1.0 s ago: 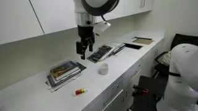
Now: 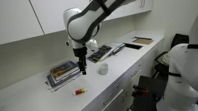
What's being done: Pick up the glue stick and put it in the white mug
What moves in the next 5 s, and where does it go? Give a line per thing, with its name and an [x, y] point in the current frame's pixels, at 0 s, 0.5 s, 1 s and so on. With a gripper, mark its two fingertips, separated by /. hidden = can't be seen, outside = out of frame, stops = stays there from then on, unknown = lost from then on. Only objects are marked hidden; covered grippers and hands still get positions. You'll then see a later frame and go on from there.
glue stick: [80, 92] [80, 92] [80, 92] [80, 92] [80, 92] [77, 88] [82, 77] [89, 65] [95, 61] [97, 60] [100, 63]
gripper: [85, 66]/[84, 74] [78, 77]/[81, 84] [77, 84]/[79, 91] [78, 87]/[79, 93] [78, 90]/[79, 95] [74, 88]/[74, 91] [76, 72]/[76, 74] [86, 64]/[86, 65] [93, 60]/[94, 60] [95, 59]/[96, 60] [98, 62]/[99, 63]

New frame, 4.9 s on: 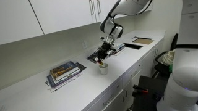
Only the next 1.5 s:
glue stick: [100, 62] [101, 64] [102, 66] [103, 68]

